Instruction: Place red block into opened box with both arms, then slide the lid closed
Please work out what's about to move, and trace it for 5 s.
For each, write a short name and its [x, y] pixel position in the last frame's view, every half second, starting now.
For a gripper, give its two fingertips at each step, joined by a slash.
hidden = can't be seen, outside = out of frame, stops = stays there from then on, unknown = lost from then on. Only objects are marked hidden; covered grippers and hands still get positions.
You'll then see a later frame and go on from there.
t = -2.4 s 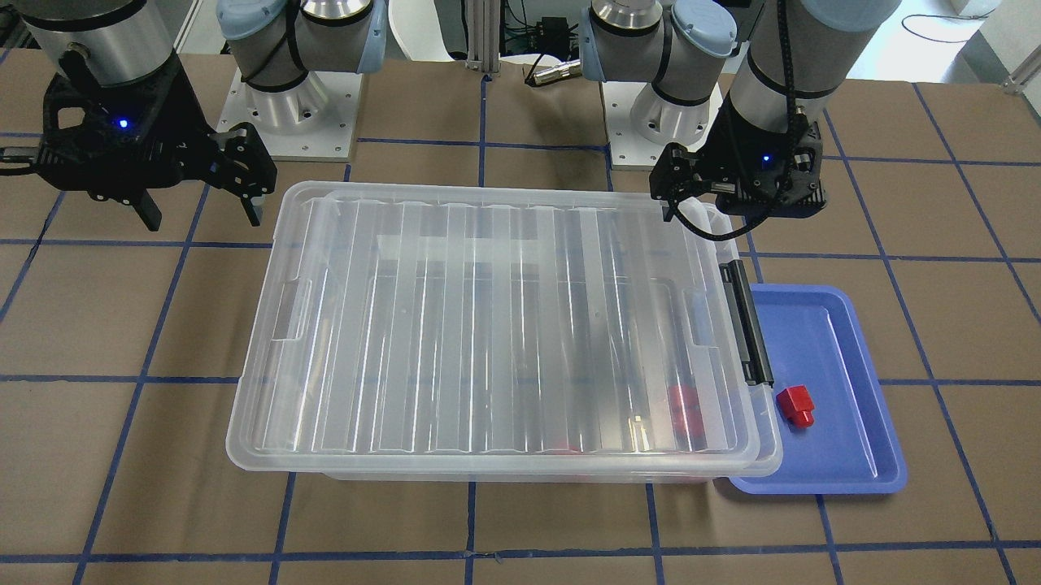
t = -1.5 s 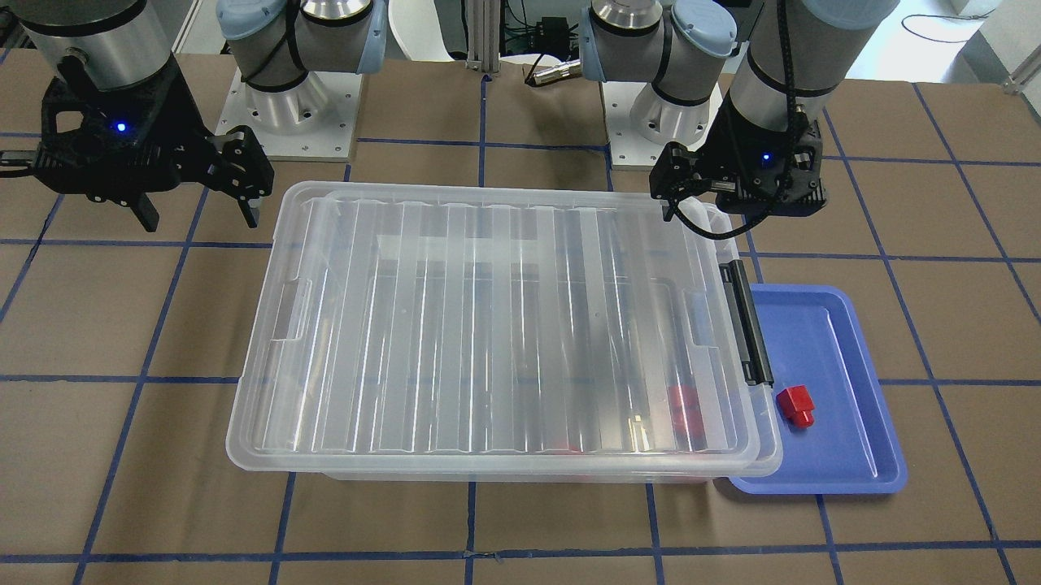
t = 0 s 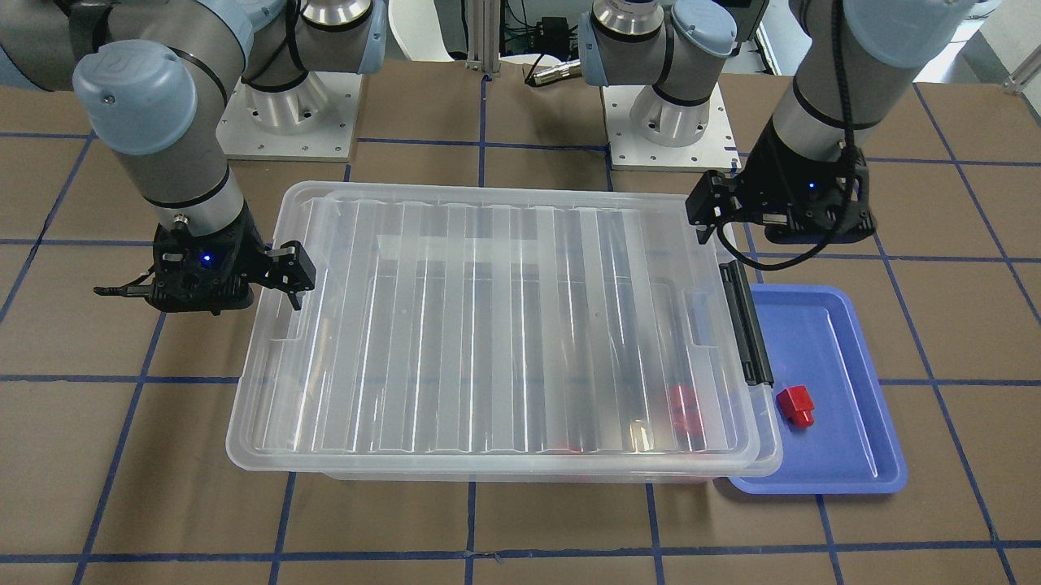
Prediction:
red block: [795, 406] [795, 406] [795, 406] [795, 406] [795, 406] [795, 406] [801, 409] [810, 412] [826, 411] [865, 397] [800, 379]
clear ribbed plastic lid: [496, 327] [490, 327] [484, 327] [469, 326] [439, 324] [405, 322] [376, 321] [349, 320] [326, 318] [319, 317] [315, 317]
robot's left gripper: [777, 237]/[705, 238] [863, 267]/[795, 271] [908, 310]/[844, 313] [902, 354]/[841, 357] [866, 394]/[812, 395] [836, 408]/[787, 410] [816, 403]/[768, 404] [794, 403]/[775, 403] [824, 407]/[803, 407] [877, 379]/[853, 379] [848, 355]/[822, 354]
robot's right gripper: [295, 304]/[221, 307] [294, 306]/[221, 310] [267, 308]/[193, 313] [251, 308]/[175, 316] [226, 307]/[151, 316] [189, 305]/[113, 316] [150, 301]/[71, 313] [117, 298]/[38, 307] [108, 296]/[29, 304] [95, 295]/[15, 301] [84, 290]/[3, 294]

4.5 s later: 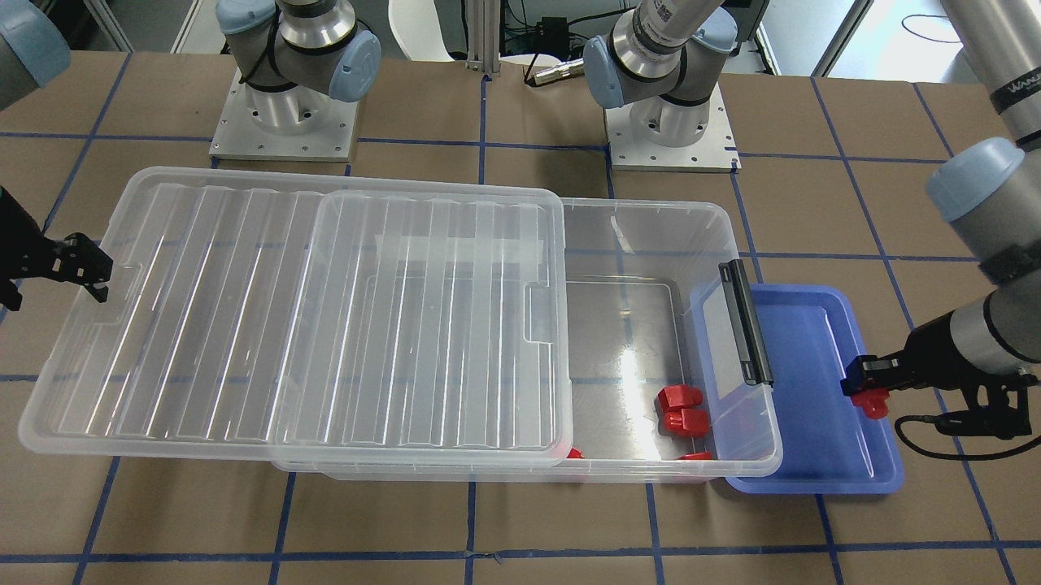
red block: [870, 398] [805, 380] [741, 362] [676, 344] [659, 354] [648, 367] [640, 380] [631, 380] stops
robot's left gripper: [873, 382]/[850, 382] [856, 356]/[830, 355] [746, 344]/[719, 343] [679, 338]/[654, 337] [659, 353]/[636, 352] [650, 364]/[628, 363] [643, 372]/[622, 371] [645, 375]/[614, 373] [679, 377]/[619, 373] [741, 350]/[669, 348] [798, 287]/[719, 288]
robot's right gripper: [96, 295]/[17, 302] [84, 292]/[4, 297] [69, 239]/outside [42, 184]/outside [119, 200]/[28, 197] [227, 235]/[138, 230] [236, 237]/[147, 232] [234, 236]/[145, 231] [213, 238]/[123, 233] [75, 212]/outside outside

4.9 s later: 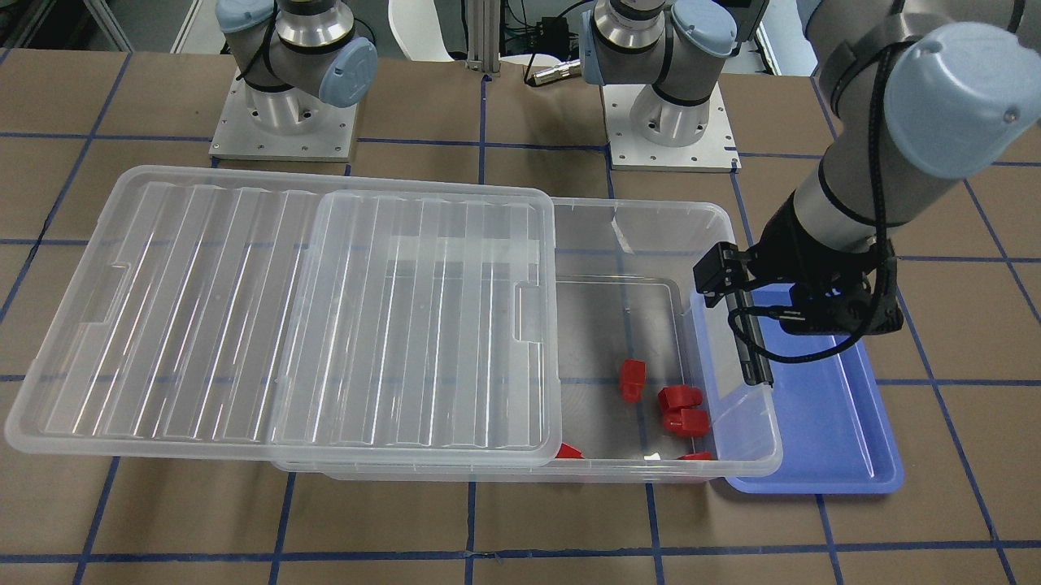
clear ribbed plastic lid: [309, 317] [309, 317] [309, 317] [318, 319] [352, 321] [401, 324] [450, 326] [484, 327] [507, 327] stops
robot's left gripper: [786, 302]/[709, 302] [816, 261]/[735, 264] [780, 246]/[703, 245] [773, 244]/[697, 243] [773, 246]/[697, 245] [782, 255]/[705, 255] [792, 228]/[712, 228] [803, 190]/[720, 190] [801, 186]/[718, 185] [803, 177]/[720, 177] [800, 176]/[717, 175]
robot's right gripper: outside [33, 229]/outside [69, 263]/outside [85, 271]/[14, 273] [116, 283]/[46, 284] [161, 292]/[92, 291] [217, 297]/[147, 296] [251, 299]/[181, 300] [268, 298]/[198, 301] [238, 297]/[160, 298] [215, 223]/[127, 223]

